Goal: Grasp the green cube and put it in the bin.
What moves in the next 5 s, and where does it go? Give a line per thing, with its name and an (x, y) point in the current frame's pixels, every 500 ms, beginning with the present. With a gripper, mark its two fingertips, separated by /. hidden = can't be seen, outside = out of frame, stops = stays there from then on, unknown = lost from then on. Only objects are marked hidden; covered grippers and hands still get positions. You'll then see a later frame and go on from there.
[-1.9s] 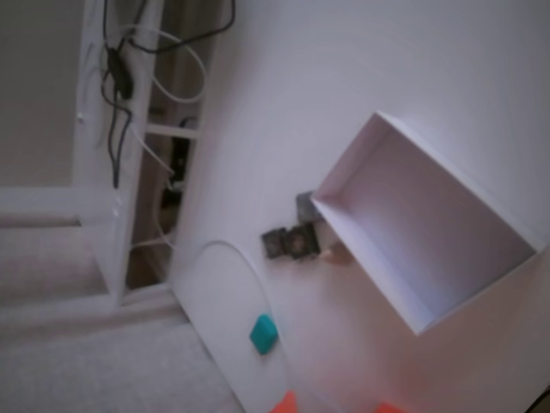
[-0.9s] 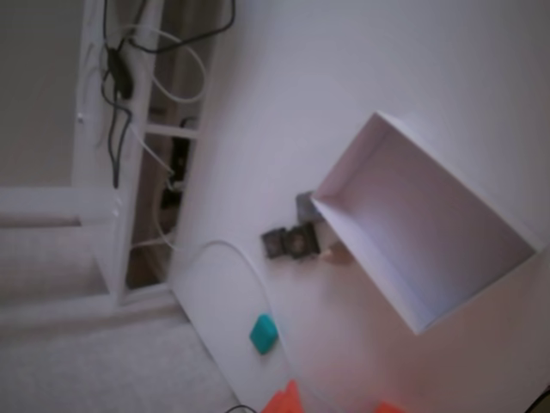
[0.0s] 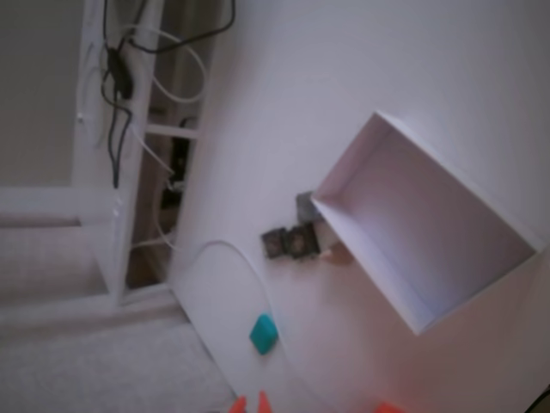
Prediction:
green cube: (264, 334) (264, 334) (264, 334) (264, 334) (264, 334) (265, 335) (268, 341) (267, 341) (251, 327) (225, 304) (263, 260)
orange gripper: (244, 398)/(262, 392) (181, 403)/(201, 400) (181, 381)/(206, 387) (218, 343)/(265, 367) (237, 313)/(283, 348) (241, 311)/(282, 344) (259, 324)/(282, 345) (258, 327)/(280, 346) (242, 316)/(264, 333) (216, 293)/(240, 311) (252, 244)/(282, 271)

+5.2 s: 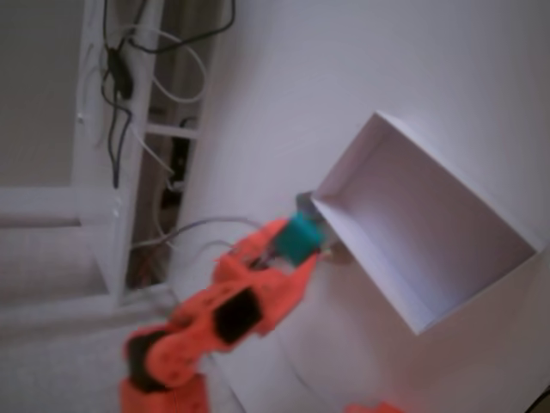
green cube: (298, 239) (393, 217) (394, 190) (394, 184) stops
orange gripper: (288, 221)/(318, 253) (378, 193)/(407, 236) (358, 157)/(412, 218) (226, 268)/(288, 279) (99, 386)/(163, 343) (178, 411)/(236, 397) (197, 399)/(254, 389) (225, 382)/(269, 378) (251, 370)/(274, 368) (274, 360)/(280, 360) (280, 362)/(285, 361)

